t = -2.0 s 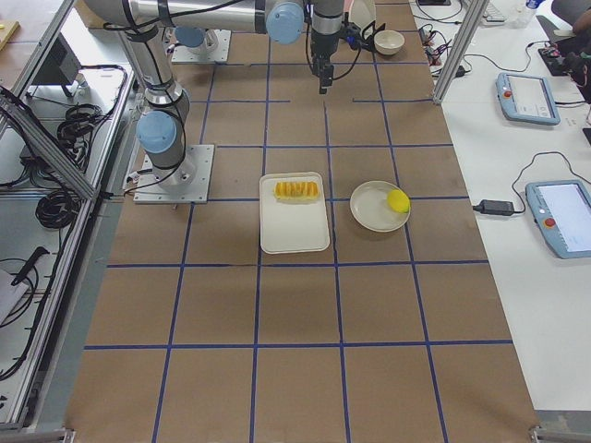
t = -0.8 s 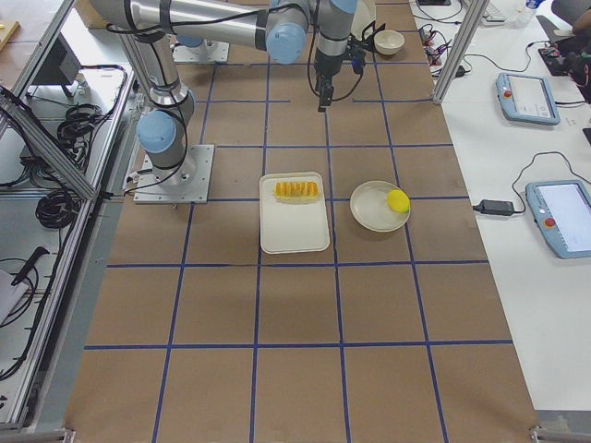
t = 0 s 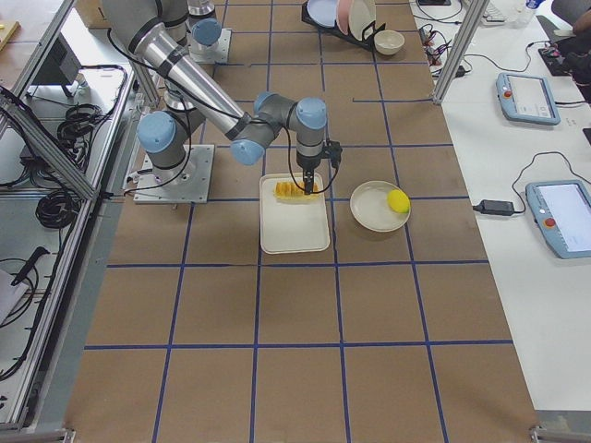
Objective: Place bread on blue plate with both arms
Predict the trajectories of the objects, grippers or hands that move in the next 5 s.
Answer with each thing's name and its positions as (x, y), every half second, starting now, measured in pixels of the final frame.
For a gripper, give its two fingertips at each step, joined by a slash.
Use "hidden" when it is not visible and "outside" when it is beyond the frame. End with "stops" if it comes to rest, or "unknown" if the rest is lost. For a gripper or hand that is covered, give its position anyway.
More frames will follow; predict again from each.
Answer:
yellow ridged bread: (296, 189) (296, 189) (296, 189) (297, 182) (298, 167) (299, 152) (309, 112) (319, 71) (326, 48) stops
blue plate: (322, 10) (322, 10) (322, 10) (322, 10) (321, 10) (320, 10) hidden hidden hidden hidden (304, 30)
robot's left gripper: outside outside outside outside (331, 2)/(330, 3) (328, 3)/(328, 3) outside outside outside outside (311, 19)/(310, 20)
robot's right gripper: (307, 175)/(308, 194) (299, 181)/(300, 199) (297, 181)/(298, 198) (295, 186)/(295, 193) (294, 179)/(294, 182) (300, 153)/(300, 156) (308, 110)/(308, 112) (316, 61)/(317, 63) (330, 46)/(331, 47) stops

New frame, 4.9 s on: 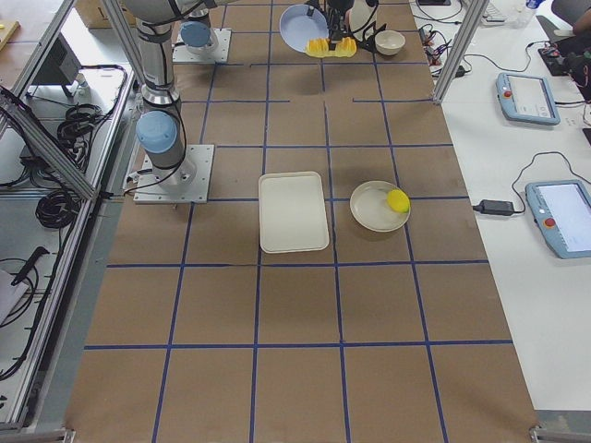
yellow ridged bread: (331, 48) (331, 49) (331, 49) (331, 50) (331, 50) (333, 55) (336, 63) (339, 70) (340, 77) (337, 82) (334, 87)
blue plate: (304, 28) (306, 42) (309, 57) (313, 72) (317, 87) (319, 94) stops
robot's left gripper: (309, 16)/(309, 16) (311, 30)/(311, 31) (315, 42)/(315, 42) (323, 61)/(323, 62) (324, 67)/(324, 68) (326, 73)/(326, 75) (326, 44)/(325, 50) (313, 0)/(313, 10) outside outside outside
robot's right gripper: (331, 49)/(331, 50) (331, 50)/(332, 51) (331, 50)/(332, 52) (331, 51)/(332, 53) (331, 52)/(332, 53) (332, 52)/(332, 53) (343, 55)/(343, 56) (344, 67)/(345, 69) (337, 80)/(337, 82) (333, 88)/(334, 89) (332, 87)/(333, 89)

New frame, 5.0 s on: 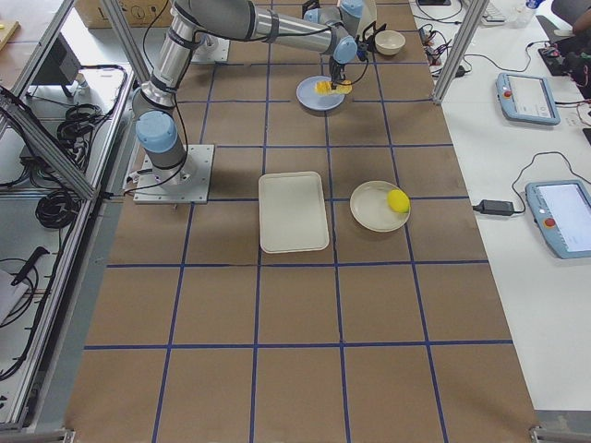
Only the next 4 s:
robot's right gripper: (332, 87)/(333, 89) (331, 85)/(334, 92) (330, 79)/(337, 93) (354, 68)/(360, 82) (378, 63)/(381, 79) (361, 54)/(358, 72) (337, 56)/(336, 73) (318, 63)/(317, 81) (321, 60)/(321, 79)

